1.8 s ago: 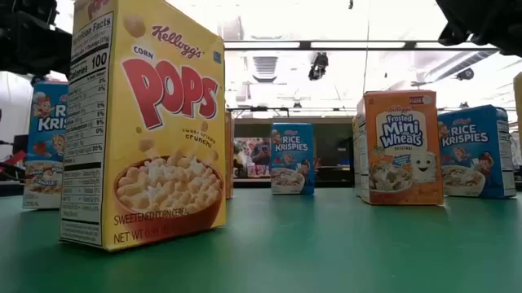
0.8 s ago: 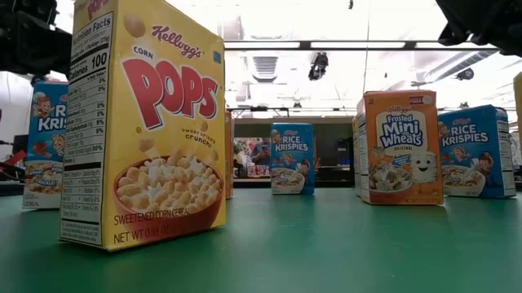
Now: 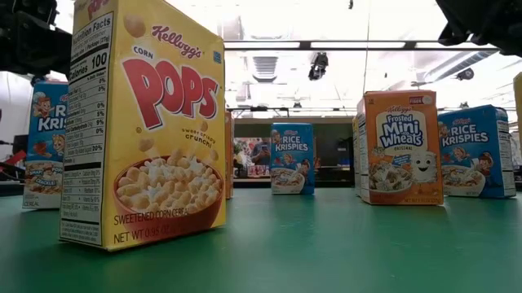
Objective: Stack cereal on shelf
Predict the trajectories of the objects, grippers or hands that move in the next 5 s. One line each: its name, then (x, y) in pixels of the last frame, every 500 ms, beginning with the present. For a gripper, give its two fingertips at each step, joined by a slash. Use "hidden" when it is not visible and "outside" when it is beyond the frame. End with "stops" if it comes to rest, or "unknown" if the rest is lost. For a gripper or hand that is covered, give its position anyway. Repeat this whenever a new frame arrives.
robot's left gripper: (88, 39)/(88, 39) (88, 39)/(88, 39) (88, 39)/(88, 39) (88, 39)/(88, 39) (88, 39)/(88, 39) (88, 39)/(88, 39) (89, 13)/(89, 13) outside outside outside outside
robot's right gripper: (429, 10)/(429, 10) (429, 10)/(429, 10) (429, 10)/(429, 10) (429, 10)/(429, 10) (429, 10)/(429, 10) (429, 10)/(429, 10) (422, 10)/(422, 10) outside outside outside outside

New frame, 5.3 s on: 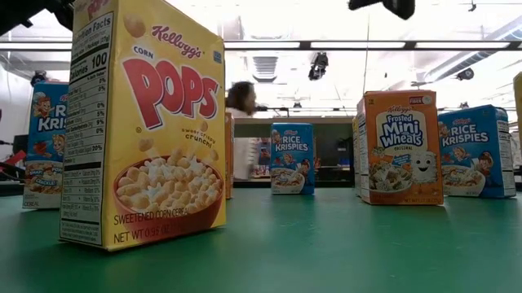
yellow Corn Pops cereal box: (379, 155) (379, 155) (379, 155) (379, 155) (380, 155) (377, 146) (348, 90) (300, 56) (259, 68) (240, 87) (244, 96)
robot's right gripper: (353, 10)/(353, 10) (376, 52)/(376, 52) (375, 68)/(375, 76) (386, 107)/(381, 111) (388, 121)/(384, 125) (388, 121)/(385, 124) (360, 54)/(360, 61) (304, 24)/(307, 30) (253, 46)/(257, 50) (241, 74)/(246, 78) (243, 76)/(249, 80)

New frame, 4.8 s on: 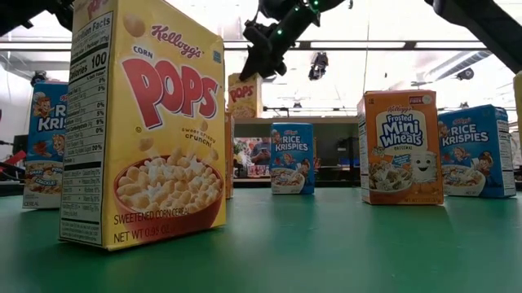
yellow Corn Pops cereal box: (244, 96) (244, 96) (244, 96) (244, 96) (245, 97) (246, 98) (248, 99) (248, 99) (248, 99) (235, 99) (229, 99)
robot's right gripper: (242, 80)/(247, 84) (244, 53)/(251, 60) (251, 54)/(251, 55) (245, 106)/(245, 106) (249, 113)/(249, 113) (244, 118)/(244, 118) (246, 117)/(246, 117) (261, 108)/(261, 108) (264, 109)/(264, 109) (251, 111)/(251, 111) (249, 113)/(249, 113)

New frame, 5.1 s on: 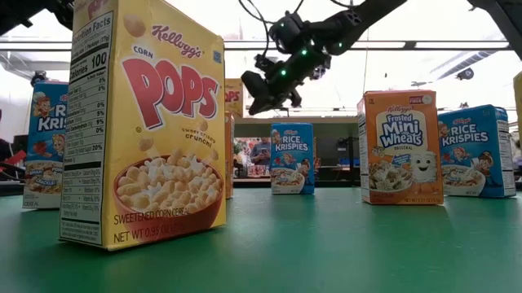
yellow Corn Pops cereal box: (228, 99) (226, 99) (224, 99) (226, 99) (229, 100) (232, 100) (236, 100) stops
robot's right gripper: (251, 112)/(251, 112) (233, 109)/(234, 109) (218, 118)/(218, 118) (223, 116)/(223, 116) (229, 122)/(229, 122) (236, 116)/(236, 116) (241, 117)/(241, 117) (245, 118)/(245, 118) (241, 99)/(241, 99) (295, 49)/(295, 49) (360, 60)/(360, 60)

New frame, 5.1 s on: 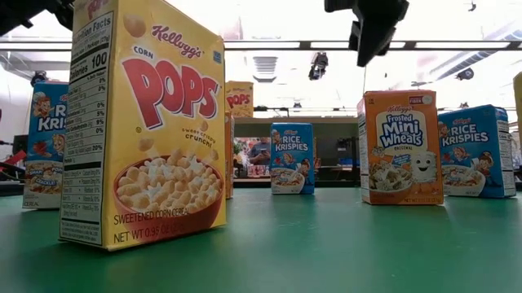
orange Frosted Mini Wheats box: (400, 147) (400, 147) (400, 147) (401, 147) (401, 144) (379, 111) (328, 52) (293, 54) (290, 85) (287, 94) (286, 97)
robot's right gripper: (365, 65)/(365, 66) (389, 69)/(388, 71) (398, 73)/(387, 88) (405, 97)/(392, 108) (403, 106)/(394, 113) (386, 69)/(381, 78) (327, 16)/(325, 26) (296, 35)/(296, 40) (295, 69)/(295, 72) (290, 83)/(291, 86) (285, 81)/(286, 85)

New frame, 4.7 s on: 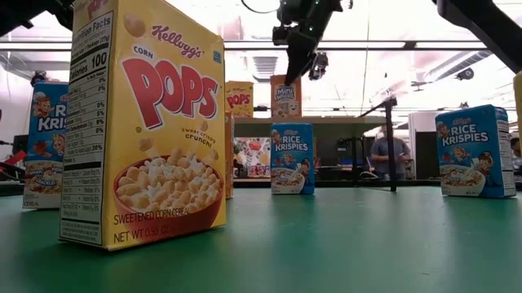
robot's right gripper: (287, 85)/(288, 88) (286, 74)/(289, 77) (283, 29)/(288, 36) (280, 36)/(281, 36) (270, 81)/(270, 81) (282, 111)/(282, 111) (289, 117)/(289, 117) (289, 117)/(289, 117) (285, 112)/(285, 112) (291, 117)/(291, 117) (288, 115)/(288, 115)

